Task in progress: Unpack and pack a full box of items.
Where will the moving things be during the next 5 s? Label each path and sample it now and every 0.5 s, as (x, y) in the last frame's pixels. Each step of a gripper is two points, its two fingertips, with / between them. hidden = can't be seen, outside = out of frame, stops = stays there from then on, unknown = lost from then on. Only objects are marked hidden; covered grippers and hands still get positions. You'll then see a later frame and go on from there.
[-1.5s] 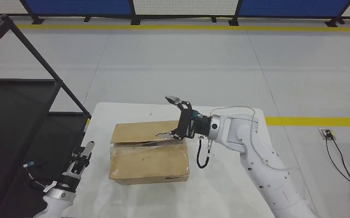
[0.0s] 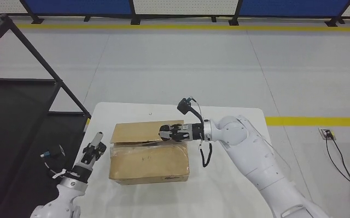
left gripper: (101, 132)/(103, 146) (97, 129)/(107, 146) (94, 129)/(107, 146) (86, 129)/(102, 146) (78, 131)/(96, 147) (71, 134)/(92, 149) (69, 136)/(91, 151) (71, 136)/(91, 152) (77, 133)/(96, 149) (83, 130)/(100, 147) (86, 130)/(102, 147)
right gripper: (160, 130)/(160, 136) (161, 135)/(162, 140) (163, 137)/(163, 141) (160, 140)/(160, 143) (151, 143)/(152, 146) (141, 145)/(142, 148) (131, 143)/(132, 146) (135, 147)/(136, 149) (144, 144)/(145, 147) (154, 142)/(155, 144) (156, 139)/(157, 142)

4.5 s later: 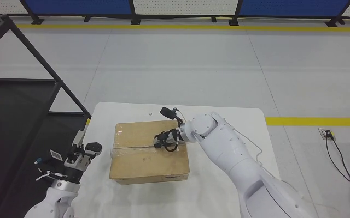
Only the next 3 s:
left gripper: (83, 130)/(100, 147) (86, 130)/(102, 147) stops
right gripper: (154, 142)/(155, 144) (156, 139)/(157, 142) (158, 139)/(160, 142) (166, 141)/(167, 144) (179, 142)/(179, 145) (187, 142)/(188, 145) (188, 143)/(189, 146)

